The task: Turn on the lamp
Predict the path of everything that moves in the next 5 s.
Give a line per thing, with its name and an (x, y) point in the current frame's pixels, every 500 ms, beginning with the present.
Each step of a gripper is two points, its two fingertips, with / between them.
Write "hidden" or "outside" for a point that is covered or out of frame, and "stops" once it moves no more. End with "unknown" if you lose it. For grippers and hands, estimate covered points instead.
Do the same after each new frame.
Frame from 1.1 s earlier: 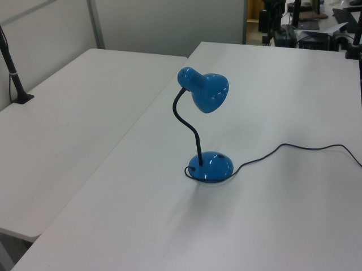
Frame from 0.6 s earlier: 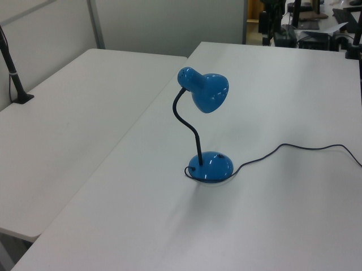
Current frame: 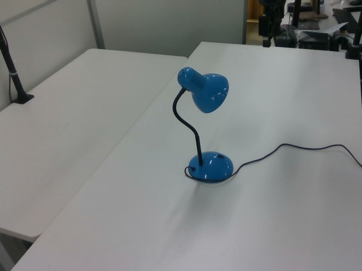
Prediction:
gripper: (277, 35)/(267, 46) (272, 44)/(271, 45) (272, 46)/(272, 46) (270, 52)/(270, 52) (265, 72)/(265, 72) (261, 102)/(261, 102) (251, 121)/(251, 121) (232, 138)/(232, 138) (224, 151)/(224, 151) (221, 153)/(221, 153) (218, 155)/(218, 155)

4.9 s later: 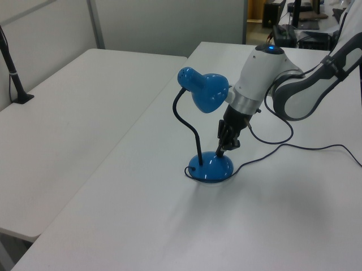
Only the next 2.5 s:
gripper: (219, 154)/(219, 154) (216, 155)/(216, 155) (216, 155)/(216, 155) (236, 140)/(236, 141) (257, 99)/(257, 100) (263, 60)/(261, 65)

